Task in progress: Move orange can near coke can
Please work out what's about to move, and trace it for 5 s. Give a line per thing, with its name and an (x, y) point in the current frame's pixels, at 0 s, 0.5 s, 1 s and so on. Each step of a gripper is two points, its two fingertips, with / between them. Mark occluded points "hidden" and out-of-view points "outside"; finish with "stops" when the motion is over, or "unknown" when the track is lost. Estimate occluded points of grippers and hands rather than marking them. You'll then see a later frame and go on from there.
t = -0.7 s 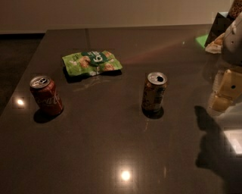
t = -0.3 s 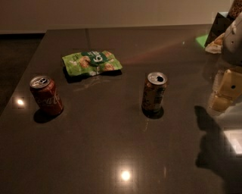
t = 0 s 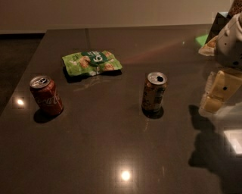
orange can: (154, 93) (154, 93) (154, 93) (154, 93) (154, 93) (151, 95) (139, 94) (119, 93) (96, 97) (86, 103) (82, 104)
robot gripper: (204, 114)/(200, 52) (186, 116)/(184, 58) (170, 117)/(171, 62) (158, 117)/(160, 65) (150, 114)/(153, 70) (146, 104)/(149, 76) (134, 99)/(136, 75) (116, 99)/(116, 74) (93, 103)/(91, 76) (82, 110)/(80, 82) (78, 111)/(76, 84)

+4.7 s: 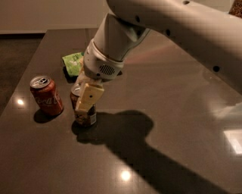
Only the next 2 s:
orange can: (83, 105) (81, 104) (79, 104) (77, 104) (78, 102)
robot gripper: (80, 111)/(78, 83) (77, 112)/(75, 84) (75, 112)/(73, 84) (74, 114)/(72, 83) (76, 118)/(73, 78)

